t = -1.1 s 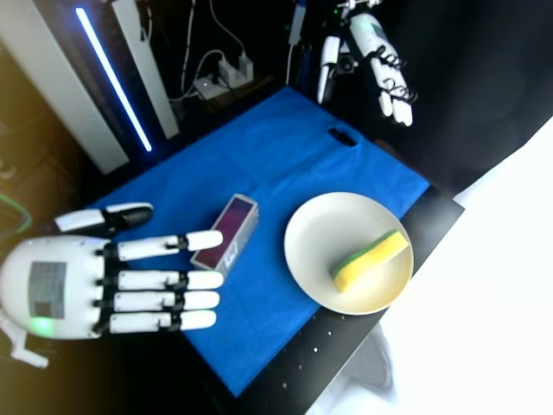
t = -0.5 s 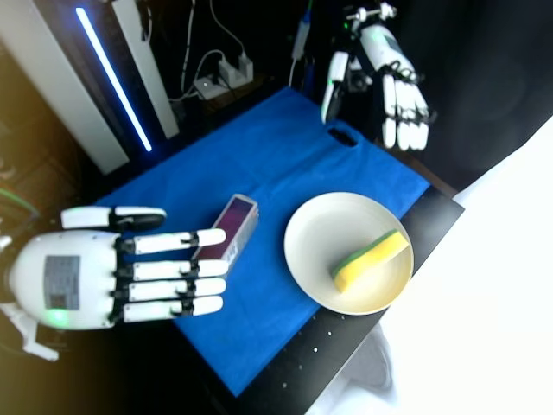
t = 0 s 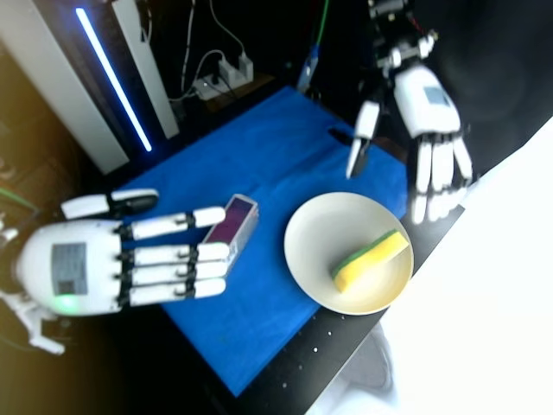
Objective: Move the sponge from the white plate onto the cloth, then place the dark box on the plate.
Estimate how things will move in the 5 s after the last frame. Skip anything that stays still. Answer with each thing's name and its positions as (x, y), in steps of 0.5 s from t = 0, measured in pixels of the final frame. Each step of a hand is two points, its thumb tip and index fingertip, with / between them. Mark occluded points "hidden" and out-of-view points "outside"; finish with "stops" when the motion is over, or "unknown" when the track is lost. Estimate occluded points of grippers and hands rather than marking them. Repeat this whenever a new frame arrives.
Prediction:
yellow and green sponge: (370, 260) (370, 260) (370, 260) (359, 258) (326, 189) (294, 120) (291, 134) (293, 142) stops
left robot hand: (157, 198)/(224, 214) (167, 189)/(237, 197) (170, 183)/(242, 190) (174, 184)/(244, 189) (174, 178)/(243, 184) (175, 171)/(243, 179) (174, 170)/(243, 177) (173, 172)/(243, 179) (175, 187)/(248, 192) (185, 213)/(259, 218) (195, 227)/(258, 236)
right robot hand: (349, 177)/(417, 222) (358, 219)/(417, 270) (369, 233)/(408, 277) (378, 227)/(386, 248) (348, 163)/(354, 182) (318, 100)/(322, 115) (314, 112)/(318, 128) (305, 118)/(324, 145) (280, 103)/(327, 140) (263, 80)/(325, 104) (261, 77)/(330, 98)

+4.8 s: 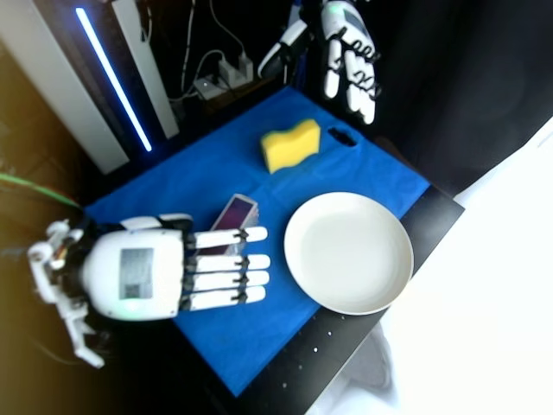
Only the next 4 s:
dark purple box: (226, 239) (226, 230) (286, 208) (328, 215) (338, 245) (340, 247) stops
left robot hand: (192, 223)/(266, 233) (200, 232)/(245, 240) (269, 205)/(315, 214) (317, 206)/(363, 220) (297, 214)/(345, 231) (217, 170)/(274, 181) (145, 130)/(208, 135) (104, 110)/(160, 102) (71, 93)/(121, 76)
right robot hand: (261, 76)/(330, 97) (262, 79)/(329, 99) (260, 79)/(328, 100) (257, 82)/(324, 103) (258, 80)/(331, 103) (266, 67)/(362, 92) (275, 52)/(389, 80) (288, 27)/(396, 62) (298, 7)/(402, 48)

